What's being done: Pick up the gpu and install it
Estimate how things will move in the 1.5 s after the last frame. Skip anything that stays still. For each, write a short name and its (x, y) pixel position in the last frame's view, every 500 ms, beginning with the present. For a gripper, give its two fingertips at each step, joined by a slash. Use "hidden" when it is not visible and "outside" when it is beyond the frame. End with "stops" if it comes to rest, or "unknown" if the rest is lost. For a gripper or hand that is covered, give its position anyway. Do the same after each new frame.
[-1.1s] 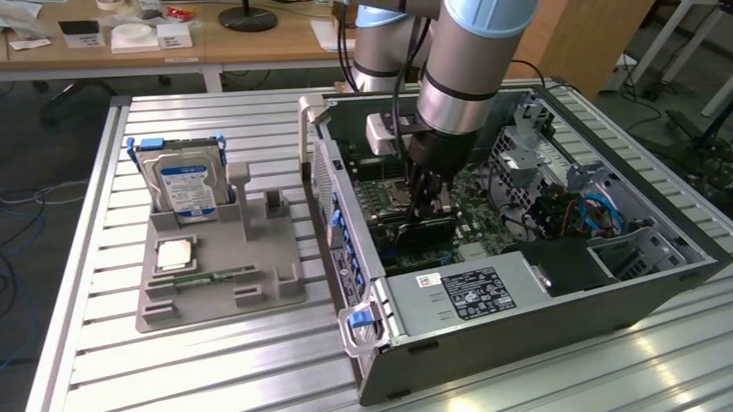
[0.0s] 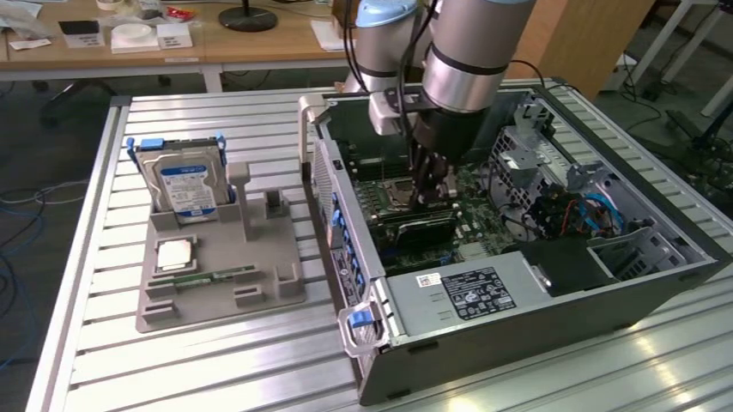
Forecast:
gripper: (416, 207)/(416, 208) (418, 200)/(418, 201) (421, 192)/(421, 192) (421, 190)/(422, 190)

